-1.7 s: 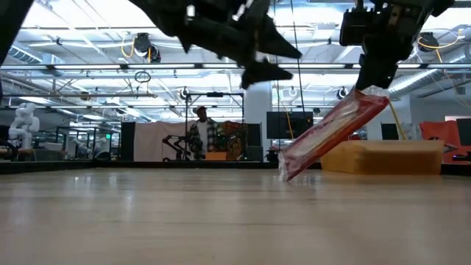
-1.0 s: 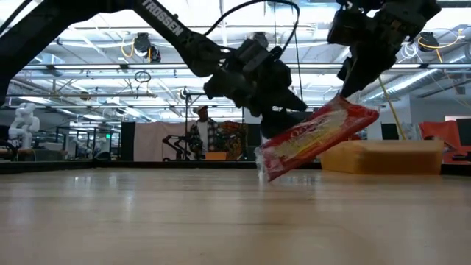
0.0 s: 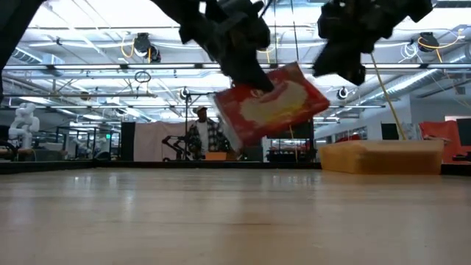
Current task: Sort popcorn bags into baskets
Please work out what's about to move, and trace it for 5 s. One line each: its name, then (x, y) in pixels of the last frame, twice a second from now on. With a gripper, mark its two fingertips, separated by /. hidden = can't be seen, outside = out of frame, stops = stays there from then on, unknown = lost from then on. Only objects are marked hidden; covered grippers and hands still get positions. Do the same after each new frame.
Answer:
red popcorn bag: (269, 105) (267, 94) (266, 90) (310, 95) (354, 91) (361, 101) (369, 112) hidden hidden hidden hidden
robot's left gripper: (272, 91)/(272, 90) (266, 75)/(266, 74) (267, 73)/(267, 71) (252, 55)/(259, 47) (234, 66)/(244, 57) (236, 64)/(242, 57) (224, 72)/(229, 65) stops
robot's right gripper: (315, 71)/(316, 76) (290, 31)/(293, 52) (286, 58)/(285, 65) (315, 65)/(315, 66) (357, 65)/(357, 65) (372, 76)/(372, 76) (371, 78)/(371, 78) (372, 95)/(374, 96) (378, 98)/(388, 99) (381, 109)/(392, 110) (380, 139)/(387, 140)

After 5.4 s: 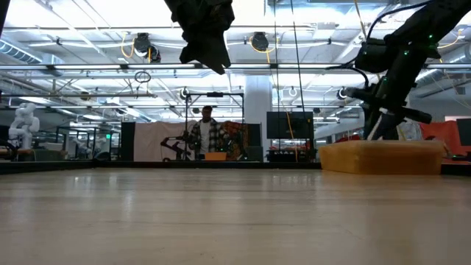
robot's left gripper: (223, 73)/(228, 67) (207, 71)/(211, 65) (197, 36)/(197, 36) (187, 23)/(187, 23) (169, 53)/(169, 52) (154, 59)/(154, 59) (133, 84)/(133, 84) (135, 86)/(135, 86) stops
robot's right gripper: (366, 138)/(372, 140) (330, 88)/(333, 92) (322, 25)/(322, 26) (321, 8)/(321, 8) (320, 31)/(320, 31) (328, 63)/(328, 63) (338, 89)/(338, 89) (348, 96)/(348, 96) (359, 100)/(359, 100) (367, 84)/(367, 84) (368, 83)/(368, 83)

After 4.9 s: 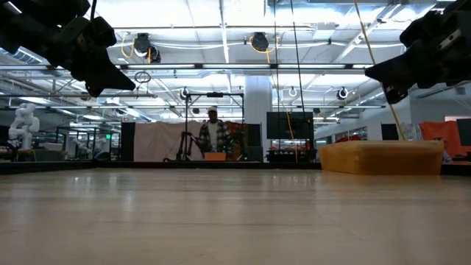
robot's left gripper: (136, 87)/(135, 87) (135, 88)/(135, 88) (126, 76)/(126, 76) (130, 85)/(130, 85) (127, 98)/(127, 98) (121, 90)/(121, 90) (119, 73)/(119, 73) (116, 65)/(116, 65) (116, 62)/(114, 61) stops

